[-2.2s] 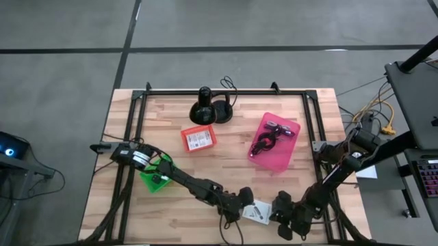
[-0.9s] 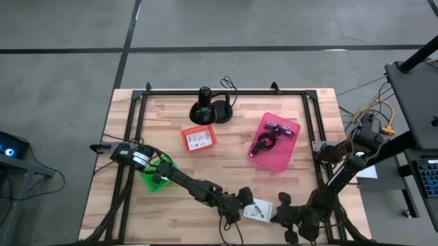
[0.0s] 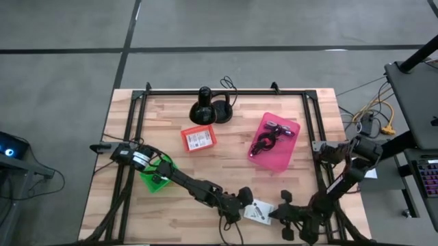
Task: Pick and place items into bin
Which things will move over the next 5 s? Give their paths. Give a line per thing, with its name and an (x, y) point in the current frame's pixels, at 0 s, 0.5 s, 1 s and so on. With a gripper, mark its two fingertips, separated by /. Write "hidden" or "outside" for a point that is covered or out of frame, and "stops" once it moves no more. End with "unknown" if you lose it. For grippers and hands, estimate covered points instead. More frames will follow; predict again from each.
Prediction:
small white box: (259, 211) (259, 213) (259, 213) (261, 214) (264, 214) (265, 214) (266, 215) (266, 213) (268, 211) stops
robot's left gripper: (249, 204)/(243, 207) (250, 204)/(244, 208) (251, 211)/(244, 214) (255, 213)/(248, 215) (257, 212)/(253, 213) (257, 213)/(256, 214) (259, 212)/(255, 213) (260, 212)/(254, 214) (262, 214)/(256, 216) (261, 213)/(255, 215) (257, 212)/(251, 213)

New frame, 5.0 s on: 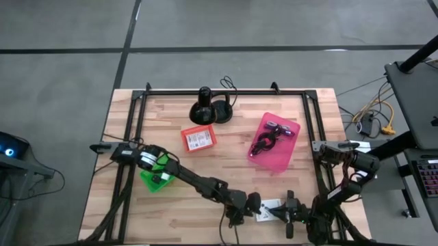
robot's left gripper: (257, 212)/(251, 213) (258, 210)/(252, 212) (258, 210)/(252, 212) (258, 210)/(252, 212) (258, 210)/(252, 212) (258, 210)/(251, 212) (255, 213)/(248, 215) (256, 209)/(250, 211) (255, 202)/(249, 205) (253, 202)/(247, 206) (251, 202)/(245, 206)
robot's right gripper: (268, 210)/(268, 210) (272, 214)/(272, 214) (277, 212)/(277, 212) (281, 212)/(281, 212) (282, 211)/(282, 211) (282, 212)/(282, 212) (281, 212)/(281, 212) (281, 216)/(281, 216) (275, 217)/(275, 217) (288, 219)/(288, 219) (281, 223)/(281, 223)

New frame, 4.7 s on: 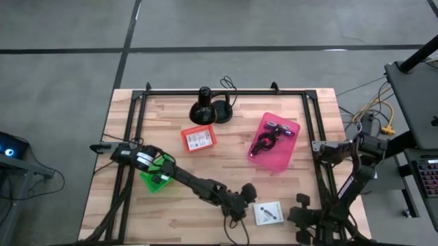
small white box: (268, 213) (262, 208) (257, 204) (256, 204) (255, 204) (249, 223) (242, 224) (242, 224) (242, 224) (241, 223) (240, 220)
robot's left gripper: (252, 202)/(246, 206) (247, 199)/(242, 204) (243, 197)/(237, 202) (244, 193)/(239, 198) (247, 187)/(242, 192) (247, 186)/(242, 190) (247, 185)/(242, 190) (241, 194)/(237, 201) (233, 203)/(228, 211) stops
robot's right gripper: (289, 219)/(289, 219) (275, 216)/(275, 216) (268, 217)/(268, 217) (263, 211)/(263, 211) (262, 211)/(262, 211) (266, 216)/(266, 216) (266, 215)/(266, 215) (261, 230)/(261, 230) (259, 236)/(258, 234) outside/(252, 239) (248, 237)/(245, 229)

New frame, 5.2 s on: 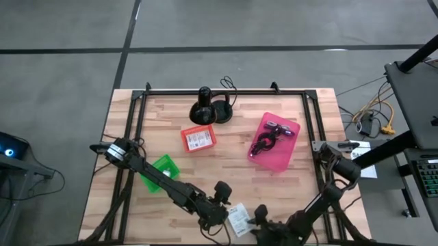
robot's left gripper: (231, 204)/(226, 212) (231, 204)/(226, 212) (230, 202)/(225, 210) (229, 199)/(225, 207) (229, 197)/(225, 205) (229, 197)/(225, 204) (225, 194)/(221, 201) (227, 197)/(222, 202) (231, 208)/(225, 210) (234, 213)/(229, 215) (233, 217)/(232, 217)
robot's right gripper: (250, 230)/(248, 222) (250, 213)/(250, 206) (252, 216)/(253, 212) (249, 223)/(249, 223) (248, 225)/(248, 225) (246, 222)/(246, 222) (248, 220)/(248, 220) stops

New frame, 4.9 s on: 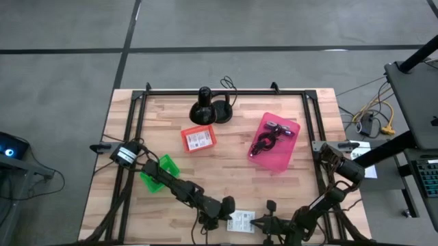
small white box: (241, 221) (246, 219) (250, 217) (249, 216) (247, 216) (245, 217) (243, 219) (242, 222) (241, 224) (242, 221) (245, 210)
robot's left gripper: (232, 217)/(231, 217) (235, 217)/(234, 217) (238, 213)/(237, 213) (237, 213)/(236, 213) (239, 210)/(234, 213) (236, 215)/(229, 218) (238, 220)/(231, 222) (242, 222)/(235, 224) (243, 221)/(236, 223) (243, 218)/(235, 220) (250, 192)/(244, 196)
robot's right gripper: (249, 218)/(249, 218) (249, 218)/(249, 218) (254, 219)/(254, 219) (268, 228)/(268, 228) (259, 223)/(259, 223) (257, 219)/(257, 219) (250, 220)/(250, 220) (249, 219)/(249, 219) (249, 220)/(249, 220) (248, 226)/(248, 226) (245, 223)/(245, 223)

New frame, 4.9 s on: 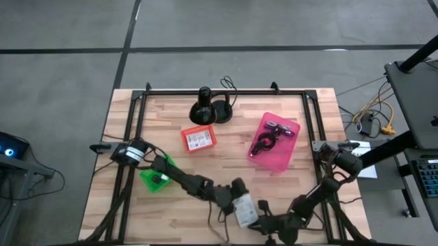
robot's right gripper: (245, 225)/(245, 225) (245, 224)/(245, 224) (246, 223)/(246, 223) (245, 223)/(245, 223) (244, 226)/(243, 223) (244, 227)/(243, 222) (241, 224)/(241, 220) (241, 221)/(241, 217) (241, 216)/(241, 212) (241, 216)/(240, 211) (243, 219)/(242, 214)

